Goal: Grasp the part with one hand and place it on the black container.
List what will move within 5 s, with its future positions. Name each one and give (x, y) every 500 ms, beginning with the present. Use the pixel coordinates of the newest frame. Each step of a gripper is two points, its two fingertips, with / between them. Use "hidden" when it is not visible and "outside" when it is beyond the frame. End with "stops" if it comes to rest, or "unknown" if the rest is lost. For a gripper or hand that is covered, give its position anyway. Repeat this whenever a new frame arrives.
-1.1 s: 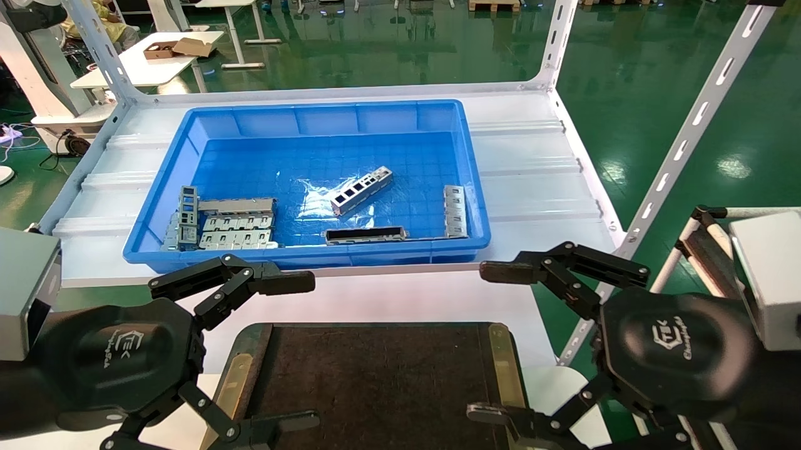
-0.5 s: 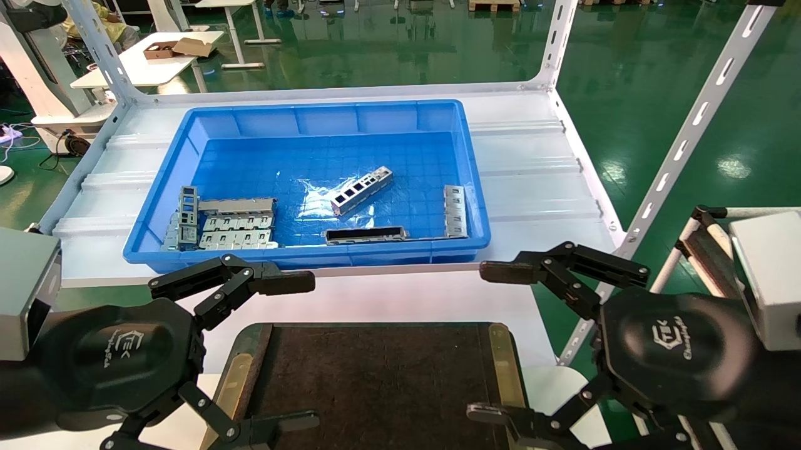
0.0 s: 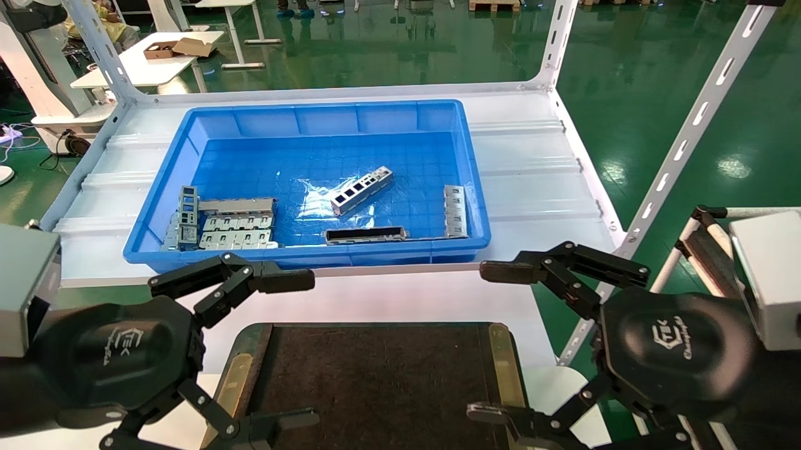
perforated silver metal part: (362, 190) (362, 190) (362, 190) (362, 190) (361, 189) (360, 188) (359, 187) (359, 170) (366, 140) (399, 158) (407, 238)
robot's left gripper: (311, 382)/(307, 282) (337, 302)/(321, 229) (364, 204)/(336, 160) (379, 183)/(348, 149) (369, 196)/(338, 168) (361, 202)/(330, 177) (353, 203)/(328, 184) (346, 194)/(335, 186) (358, 157)/(350, 151) (373, 158)/(366, 151) (375, 266)/(371, 256)
robot's right gripper: (515, 395)/(517, 289) (515, 395)/(517, 289) (515, 395)/(517, 289) (515, 395)/(517, 289) (515, 395)/(517, 289) (513, 392)/(516, 291) (504, 376)/(507, 301) (496, 351)/(497, 320) (495, 338)/(495, 331) stops

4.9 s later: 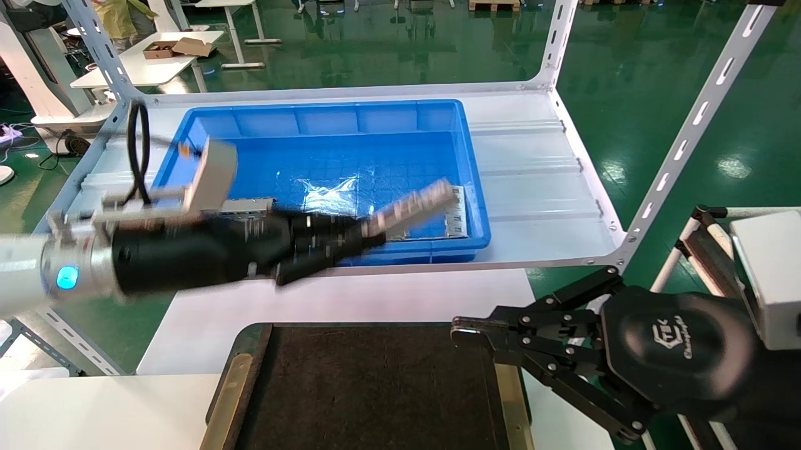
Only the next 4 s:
perforated silver metal part: (407, 211) (412, 414) (386, 392) (380, 370) (375, 368) (371, 373) (367, 377) (370, 380) (372, 384)
robot's left gripper: (375, 243)/(371, 233) (374, 409)/(370, 396) (372, 414)/(365, 407) (372, 389)/(363, 388) (370, 385)/(361, 385) (367, 390)/(358, 391) (365, 396)/(356, 397) (369, 389)/(355, 390) (372, 378)/(344, 373)
robot's right gripper: (495, 337)/(495, 332) (495, 337)/(495, 332) (495, 337)/(495, 332) (495, 337)/(495, 332) (495, 337)/(495, 332) (495, 337)/(495, 332) (495, 337)/(495, 332) (495, 346)/(496, 324) (501, 369)/(504, 306)

